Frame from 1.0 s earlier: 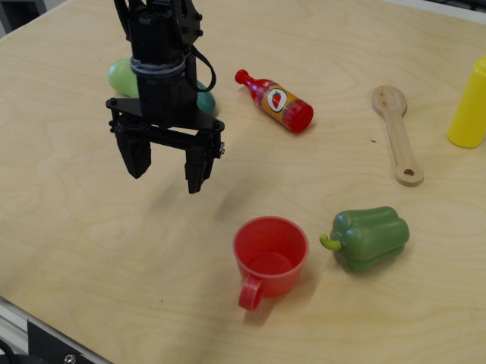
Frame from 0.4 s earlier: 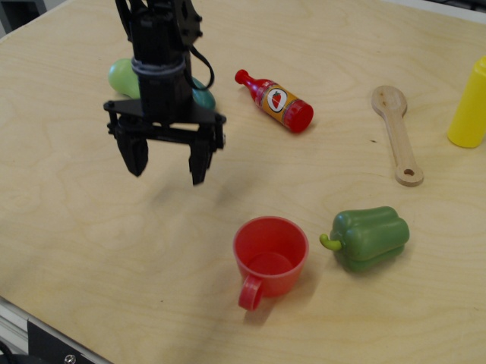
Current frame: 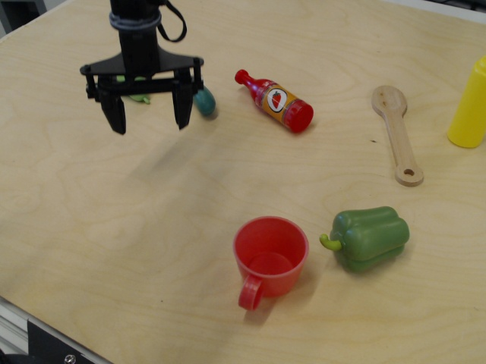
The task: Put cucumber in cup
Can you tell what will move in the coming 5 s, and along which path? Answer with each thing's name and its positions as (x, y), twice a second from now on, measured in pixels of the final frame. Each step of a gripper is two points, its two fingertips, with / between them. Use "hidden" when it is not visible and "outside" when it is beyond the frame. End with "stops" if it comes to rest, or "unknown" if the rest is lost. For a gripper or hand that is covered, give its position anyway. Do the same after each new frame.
dark green toy cucumber: (197, 94) (197, 94) (197, 94) (197, 94) (197, 94) (189, 94) (176, 95) (173, 105) (198, 149) (227, 178) (257, 201)
black robot gripper: (122, 133)/(181, 128) (145, 109)/(196, 98) (159, 93)/(206, 79) (173, 101)/(216, 87) (182, 105)/(222, 89) (178, 105)/(208, 93) (164, 107)/(191, 97) (157, 117)/(189, 111) (182, 158)/(218, 155) (210, 184)/(248, 183) (241, 205)/(279, 206)

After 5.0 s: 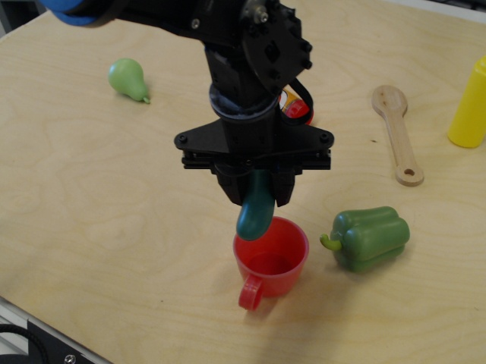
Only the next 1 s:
dark green toy cucumber: (257, 201) (262, 220) (266, 240)
black robot gripper: (241, 205)/(279, 206) (235, 218)/(290, 220) (230, 231)/(301, 234)

